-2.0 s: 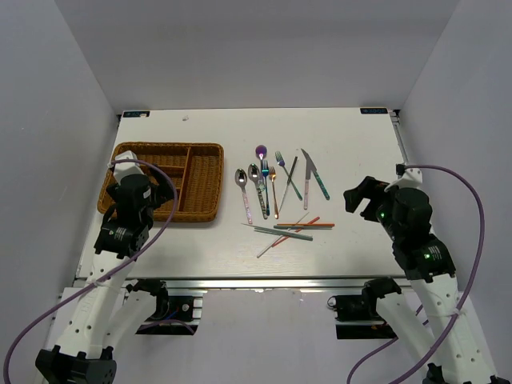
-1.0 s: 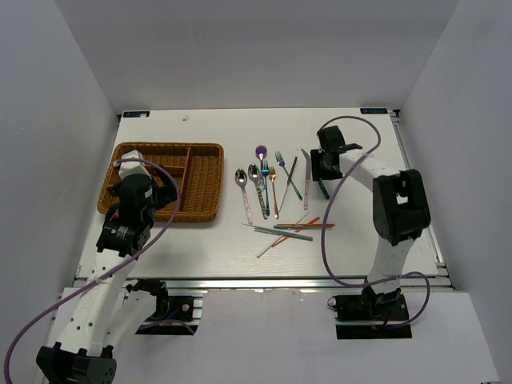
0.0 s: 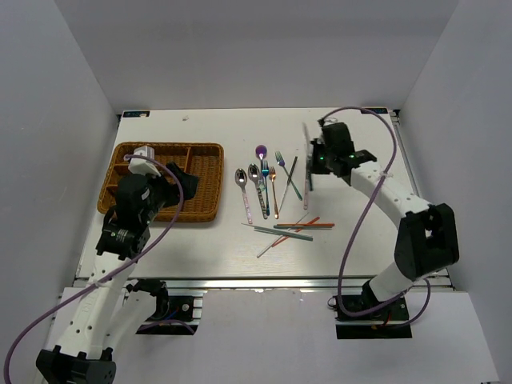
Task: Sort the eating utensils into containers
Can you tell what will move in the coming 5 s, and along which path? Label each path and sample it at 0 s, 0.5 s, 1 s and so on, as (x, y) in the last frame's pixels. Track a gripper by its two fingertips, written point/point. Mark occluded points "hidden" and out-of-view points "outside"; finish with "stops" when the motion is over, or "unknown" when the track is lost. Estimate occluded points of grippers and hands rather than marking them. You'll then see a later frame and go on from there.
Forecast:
green-handled knife: (308, 157) (208, 167) (199, 175) stops
pink-handled knife: (307, 182) (307, 182) (307, 182) (307, 182) (307, 182) (307, 182) (310, 181) (263, 158) (204, 167) (193, 165) (191, 184)
robot's left gripper: (173, 183)/(196, 177) (128, 184)/(154, 170) (125, 194)/(151, 180) (126, 194)/(153, 180) (131, 194)/(158, 180) stops
robot's right gripper: (310, 167)/(311, 167) (209, 176)/(210, 176) (197, 173)/(202, 175) (222, 166)/(235, 168) (290, 178)/(303, 180) (302, 186)/(311, 187) (312, 188)/(314, 188) (268, 167)/(270, 167) (206, 176)/(208, 176) (194, 175)/(196, 175) (187, 178)/(206, 180)

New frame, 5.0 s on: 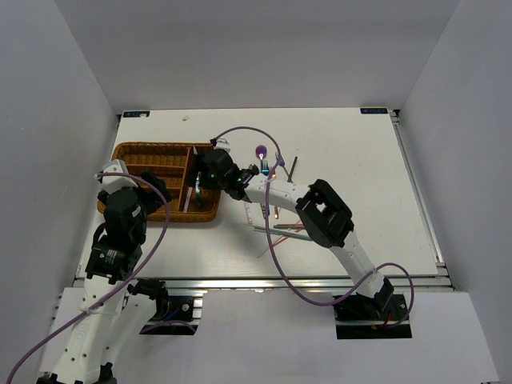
dark-handled knife: (288, 183) (288, 183) (288, 183) (288, 183) (288, 183) (288, 183) (288, 184) (291, 185) (280, 185) (233, 180) (203, 180)
robot's right gripper: (187, 178)/(206, 180) (212, 170)/(223, 170) (261, 167)/(268, 167) (275, 181)/(281, 180) (284, 193)/(308, 192) (283, 159)/(295, 161) (292, 163)/(300, 164) (299, 167)/(300, 167) (280, 151)/(281, 152) (208, 148)/(209, 148) (197, 151)/(198, 152)

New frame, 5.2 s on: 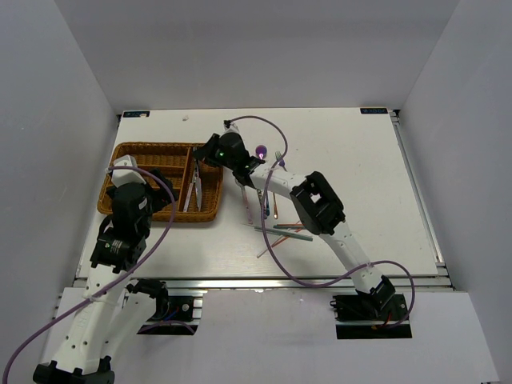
green-handled knife: (197, 177) (197, 177) (197, 179) (201, 183) stops
dark-handled knife: (198, 182) (197, 181) (202, 184) (208, 185) stops
dark-handled silver spoon: (258, 190) (258, 190) (258, 190) (258, 190) (258, 190) (258, 190) (258, 190) (257, 191) (255, 190) (243, 189) (224, 194)
robot's left gripper: (142, 192)/(168, 182) (141, 192)/(168, 182) (141, 192)/(168, 181) (141, 192)/(168, 181) (141, 192)/(168, 181) (141, 193)/(168, 182) (142, 193)/(169, 182) (142, 193)/(169, 182) (164, 189)/(189, 179) (216, 181)/(230, 172) (222, 183)/(222, 183)
robot's right gripper: (195, 153)/(196, 153) (194, 154)/(197, 155) (184, 154)/(199, 160) (184, 164)/(201, 168) (204, 134)/(226, 134) (263, 200)/(270, 198) (257, 201)/(264, 199) (256, 196)/(260, 195) (267, 198)/(269, 197) (245, 200)/(246, 200) (228, 208)/(230, 208)

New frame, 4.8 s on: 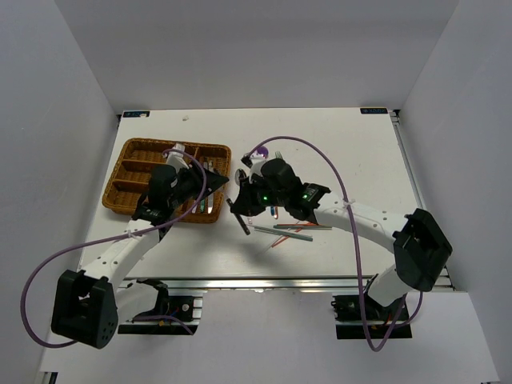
dark-handled silver spoon: (229, 201) (214, 179) (152, 134) (158, 152) (158, 161) stops
pink-handled silver spoon: (244, 195) (244, 195) (244, 195) (244, 195) (244, 195) (244, 195) (244, 192) (236, 171) (225, 180) (178, 162) (160, 150)
robot's left gripper: (223, 182)/(228, 179) (197, 162)/(198, 162) (131, 128)/(131, 127) (140, 146)/(142, 143) (129, 147)/(142, 127) (102, 163)/(121, 140) (142, 175)/(160, 159) (202, 165)/(217, 157) (221, 163)/(221, 162) (152, 146)/(154, 145) (137, 146)/(138, 145)
robot's right gripper: (231, 209)/(233, 208) (241, 202)/(262, 195) (282, 205)/(304, 201) (279, 209)/(301, 204) (248, 192)/(271, 187) (241, 200)/(248, 198) (246, 194)/(249, 194) (235, 178)/(238, 177) (222, 188)/(225, 187) (272, 181)/(297, 178) (279, 193)/(303, 189)

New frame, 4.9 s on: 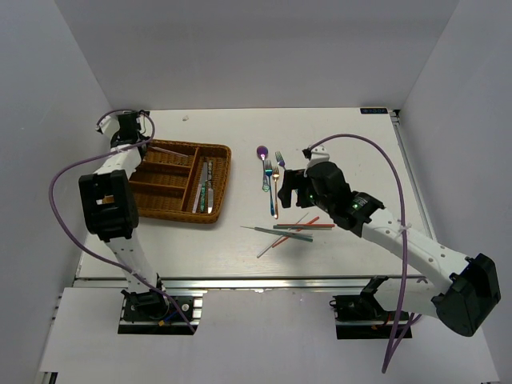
pink-handled silver spoon: (160, 150) (159, 157) (158, 160) (158, 160) (158, 160) hidden (158, 160) (158, 160) (158, 160) (159, 159) (162, 152)
purple spoon: (263, 167) (263, 167) (263, 167) (263, 167) (261, 168) (257, 172) (230, 165) (223, 172) (173, 164) (159, 163) (161, 151)
robot's left gripper: (137, 146)/(138, 145) (133, 151)/(144, 130) (116, 143)/(133, 122) (138, 180)/(159, 164) (141, 179)/(161, 165) (167, 171)/(182, 159) (219, 167)/(229, 160) (228, 154)/(228, 154) (160, 143)/(160, 143) (140, 148)/(141, 147) (139, 140)/(139, 140)
robot's right gripper: (279, 193)/(303, 189) (266, 188)/(289, 184) (256, 163)/(266, 162) (260, 164)/(266, 163) (261, 168)/(264, 168) (259, 176)/(259, 176) (229, 168)/(229, 168) (224, 178)/(224, 178) (265, 171)/(289, 168) (277, 186)/(301, 183) (275, 191)/(297, 187)

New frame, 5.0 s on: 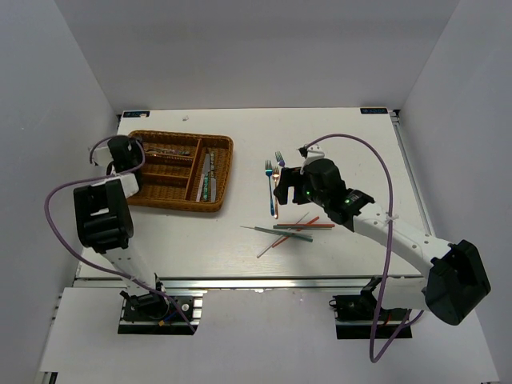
iridescent purple-green fork: (288, 175) (288, 175) (288, 175) (288, 175) (288, 175) (289, 176) (295, 180) (269, 192) (244, 190) (190, 168) (153, 158)
robot's left gripper: (139, 139)/(138, 138) (141, 131)/(140, 130) (152, 141)/(148, 121) (146, 144)/(146, 121) (141, 154)/(150, 131) (145, 191)/(164, 175) (174, 182)/(189, 170) (237, 165)/(251, 160) (247, 166)/(247, 166) (157, 146)/(157, 146) (124, 154)/(124, 154)
robot's right gripper: (275, 191)/(297, 187) (275, 191)/(297, 188) (273, 192)/(295, 188) (279, 174)/(302, 173) (293, 173)/(304, 171) (286, 174)/(294, 172) (295, 178)/(295, 178) (261, 183)/(261, 183) (255, 191)/(255, 191) (285, 182)/(309, 179) (286, 190)/(310, 186)

